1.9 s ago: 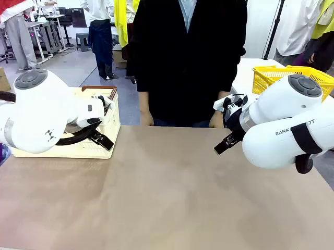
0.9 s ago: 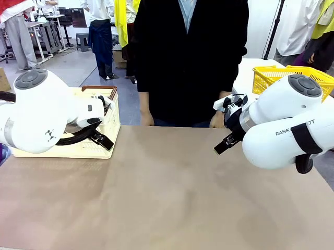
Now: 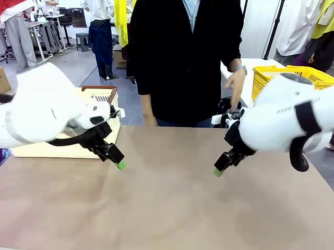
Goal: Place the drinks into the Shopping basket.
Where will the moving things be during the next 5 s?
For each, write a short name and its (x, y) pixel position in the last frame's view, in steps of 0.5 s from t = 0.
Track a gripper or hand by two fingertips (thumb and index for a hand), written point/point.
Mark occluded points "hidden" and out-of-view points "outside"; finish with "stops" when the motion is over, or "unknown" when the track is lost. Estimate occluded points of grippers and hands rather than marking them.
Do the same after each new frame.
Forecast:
blue and white drink can: hidden (289, 90) (289, 90) (248, 88) (198, 84) (195, 84) (172, 109) (89, 157) (54, 181) (57, 185) (57, 185)
hand on the left: (158, 131)/(154, 139) (160, 132)/(156, 140) (160, 131)/(156, 140) (184, 107)/(183, 114) (192, 83)/(194, 90) (194, 78)/(192, 89) (178, 107)/(165, 117) (100, 158)/(73, 160) (66, 184)/(32, 186) (69, 190)/(32, 194) (65, 182)/(25, 189)
hand on the right: (226, 87)/(232, 108) (294, 70)/(305, 74) (283, 81)/(295, 81) (243, 80)/(253, 81) (193, 72)/(199, 79) (195, 87)/(190, 79) (216, 120)/(218, 122) (214, 127)/(219, 132) (211, 127)/(215, 131) stops
robot's left gripper: (121, 166)/(106, 158) (55, 106)/(63, 123) outside outside outside outside outside outside outside outside outside
robot's right gripper: (234, 163)/(217, 171) (278, 143)/(276, 131) outside outside outside stops

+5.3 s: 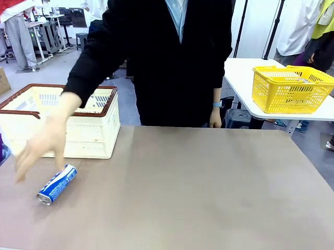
green and white soda can: (295, 91) (295, 91) (295, 91) (295, 91) (295, 91) (295, 91) (295, 91) (294, 89) (282, 73) (249, 62) (228, 85)
hand on the left: (61, 170)/(18, 182) (165, 93)/(164, 103) outside outside outside outside outside outside outside (226, 81)/(227, 89) (231, 88)/(230, 96)
hand on the right: (211, 127)/(215, 130) (207, 129)/(211, 135) (213, 127)/(217, 132) (218, 126)/(222, 128) (236, 115)/(241, 116) (260, 99)/(270, 98) (285, 83)/(298, 79) (288, 81)/(301, 79) (280, 65)/(290, 66) (249, 52)/(258, 61) (223, 70)/(231, 81)
robot's left gripper: outside outside (10, 134)/outside (16, 138)/outside (41, 154)/(19, 157) (60, 168)/(38, 168) (73, 175)/(52, 173) (69, 175)/(51, 171) (65, 193)/(45, 188) (63, 199)/(49, 195) (64, 198)/(54, 196)

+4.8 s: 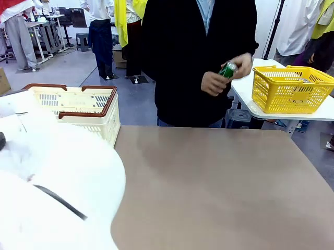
blue and white drink can: hidden hidden hidden hidden (16, 186) (22, 181) (38, 161) (42, 136) (37, 113) (40, 92) (72, 85)
green and white soda can: (225, 74) (234, 100) (242, 125) (251, 150) (260, 175) (263, 186) stops
hand on the left: (228, 79)/(226, 86) (235, 102)/(236, 111) (243, 125)/(247, 136) (251, 148)/(257, 161) (259, 171)/(268, 186) (263, 181)/(273, 196) (264, 182)/(274, 197) (266, 180)/(273, 194) (268, 177)/(270, 188) (254, 164)/(251, 171) (187, 123)/(183, 126)
hand on the right: (222, 66)/(231, 78) (223, 75)/(230, 85) (224, 83)/(230, 93) (226, 92)/(229, 100) (227, 101)/(228, 108) (227, 104)/(228, 111) (227, 104)/(228, 111) (227, 108)/(228, 115) (226, 116)/(229, 121) (225, 122)/(229, 127) (219, 127)/(224, 132)
robot's left gripper: (64, 197)/(54, 194) (41, 212)/(35, 210) outside outside outside outside (44, 179)/(41, 182) (27, 178)/(29, 180) (28, 176)/(29, 177) (46, 102)/(43, 107) (84, 99)/(77, 103)

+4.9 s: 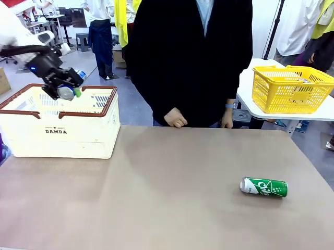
blue and white drink can: (72, 85) (73, 87) (81, 99) hidden hidden (93, 142) (95, 143) (96, 145) stops
dark blue drink can: (302, 92) (302, 92) (302, 92) (302, 92) (302, 92) (304, 89) (311, 72) (318, 56) (308, 55) (221, 96) (189, 96)
hand on the left: (187, 123)/(183, 126) outside outside outside outside outside outside outside (172, 125)/(168, 132) (184, 104)/(182, 114) (186, 91)/(189, 102)
hand on the right: (222, 127)/(227, 131) (207, 129)/(211, 135) (206, 129)/(210, 136) (208, 128)/(213, 134) (222, 116)/(228, 119) (266, 70)/(275, 68) (284, 58)/(295, 53) (302, 46)/(315, 38) (300, 46)/(317, 41) (220, 81)/(225, 90) (194, 83)/(188, 92)
robot's left gripper: (82, 98)/(75, 102) (83, 100)/(76, 103) (93, 111)/(85, 113) (90, 124)/(82, 125) (92, 125)/(81, 127) (95, 118)/(76, 121) (79, 87)/(61, 95) outside outside outside outside

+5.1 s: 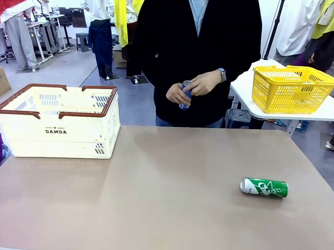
dark blue drink can: (185, 95) (184, 101) (200, 110) (221, 121) (242, 131) (246, 133) stops
hand on the left: (186, 89)/(190, 101) (182, 92)/(188, 107) (194, 101)/(199, 115) (211, 112)/(214, 124) (227, 123)/(229, 133) outside outside outside outside outside (163, 126)/(160, 135)
hand on the right: (192, 81)/(184, 91) (218, 119)/(220, 125) (223, 127)/(227, 132) (223, 126)/(227, 131) (223, 126)/(227, 131) (218, 126)/(222, 133) (211, 128)/(215, 134) (206, 129)/(211, 135) (210, 128)/(214, 135) (214, 127)/(218, 134) (218, 127)/(222, 134)
robot's right gripper: outside (328, 146)/(327, 130) (286, 135)/(271, 136) (310, 143)/(300, 143) outside outside (317, 134)/(310, 137) (270, 136)/(273, 156) (268, 140)/(273, 160) (261, 162)/(268, 180) (256, 173)/(264, 192)

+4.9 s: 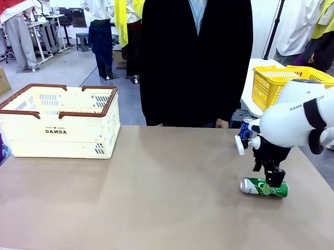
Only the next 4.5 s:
green and white soda can: (264, 187) (264, 188) (267, 187) (272, 186) (248, 190) (186, 189) (160, 189) stops
hand on the left: (162, 127)/(159, 135) (166, 125)/(163, 134) (166, 125)/(162, 134) (157, 128)/(153, 136) (156, 128)/(152, 136) (156, 128)/(152, 137) (156, 129)/(152, 137) outside outside outside
hand on the right: (217, 127)/(221, 133) (222, 128)/(226, 135) (224, 129)/(228, 136) (214, 130)/(218, 137) (210, 129)/(214, 136) outside outside outside outside outside
robot's right gripper: (257, 170)/(264, 189) (253, 181)/(263, 199) (255, 187)/(261, 198) (260, 188)/(265, 198) (236, 192)/(234, 199) (167, 185)/(156, 187) (153, 186)/(141, 185) (157, 187)/(144, 183) (158, 190)/(145, 185) (163, 188)/(149, 186)

